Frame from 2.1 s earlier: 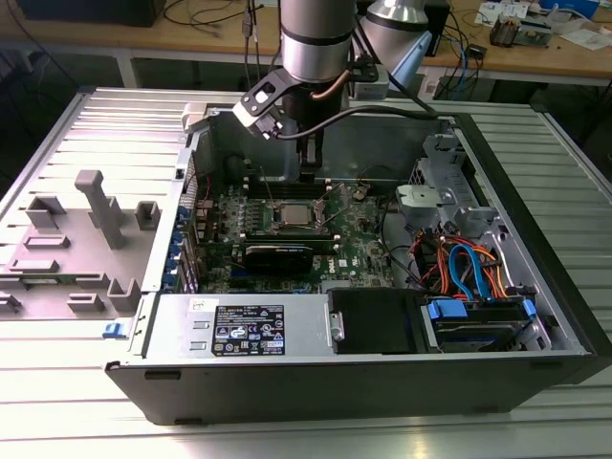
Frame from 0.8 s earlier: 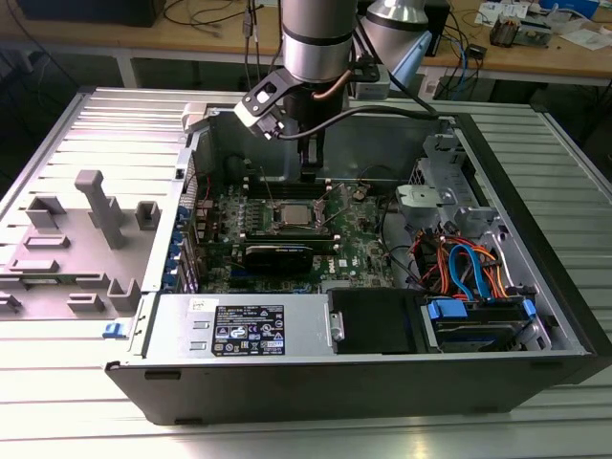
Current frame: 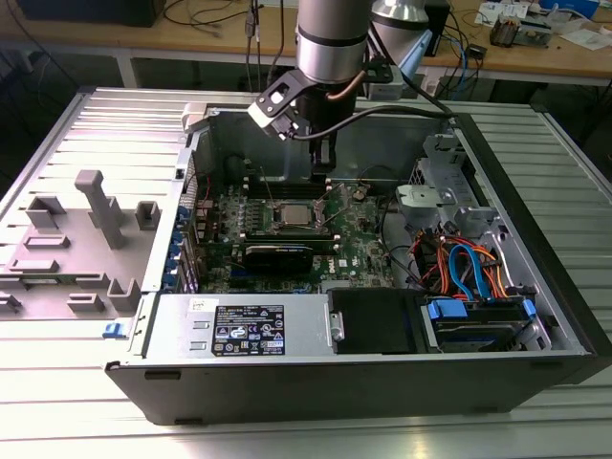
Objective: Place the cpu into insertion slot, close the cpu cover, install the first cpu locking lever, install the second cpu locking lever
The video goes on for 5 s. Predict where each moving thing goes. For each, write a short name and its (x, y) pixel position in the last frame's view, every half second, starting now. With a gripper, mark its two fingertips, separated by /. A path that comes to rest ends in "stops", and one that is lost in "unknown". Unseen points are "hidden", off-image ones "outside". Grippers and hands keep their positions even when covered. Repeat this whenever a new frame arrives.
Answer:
gripper: (317, 181)/(317, 181) (317, 181)/(317, 181) (317, 181)/(317, 181) (319, 181)/(319, 181) (328, 182)/(328, 181) (344, 184)/(344, 184) (354, 187)/(354, 186) (354, 187)/(354, 187) (354, 187)/(354, 187) (355, 187)/(354, 187) (360, 187)/(360, 187)

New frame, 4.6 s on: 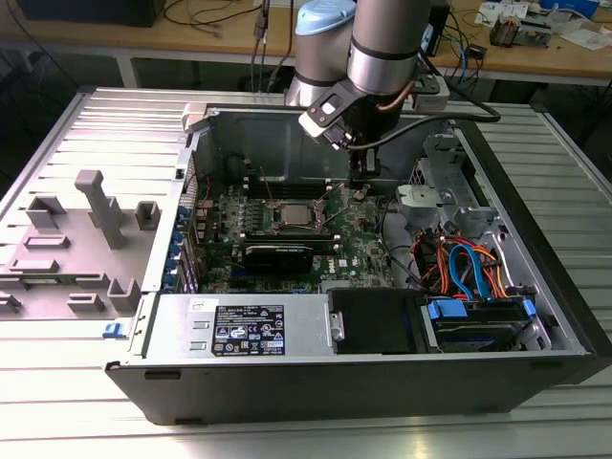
metal CPU socket cover: (332, 205) (332, 205) (332, 205) (332, 205) (332, 205) (327, 202) (323, 200) (319, 199) (315, 201) (310, 205) (305, 209)
gripper: (355, 187)/(355, 187) (360, 188)/(360, 188) (359, 194)/(359, 194) (358, 197)/(358, 197) (355, 196)/(355, 196) (346, 195)/(346, 195) (336, 195)/(336, 195) (329, 195)/(329, 194) (325, 194)/(325, 194) (321, 195)/(321, 194) (318, 195)/(318, 195)

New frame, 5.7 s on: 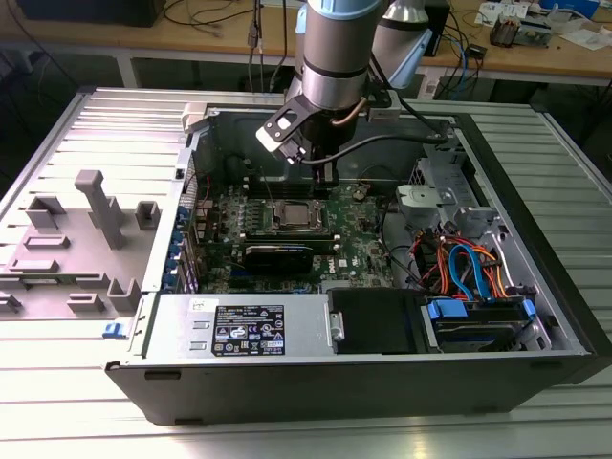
gripper: (318, 195)/(318, 194) (318, 195)/(318, 194) (314, 195)/(314, 195) (302, 197)/(302, 197) (294, 200)/(294, 200) (292, 201)/(292, 201) (292, 202)/(292, 202) (292, 202)/(292, 202) (288, 203)/(288, 203) (282, 209)/(282, 208) (282, 212)/(282, 212)

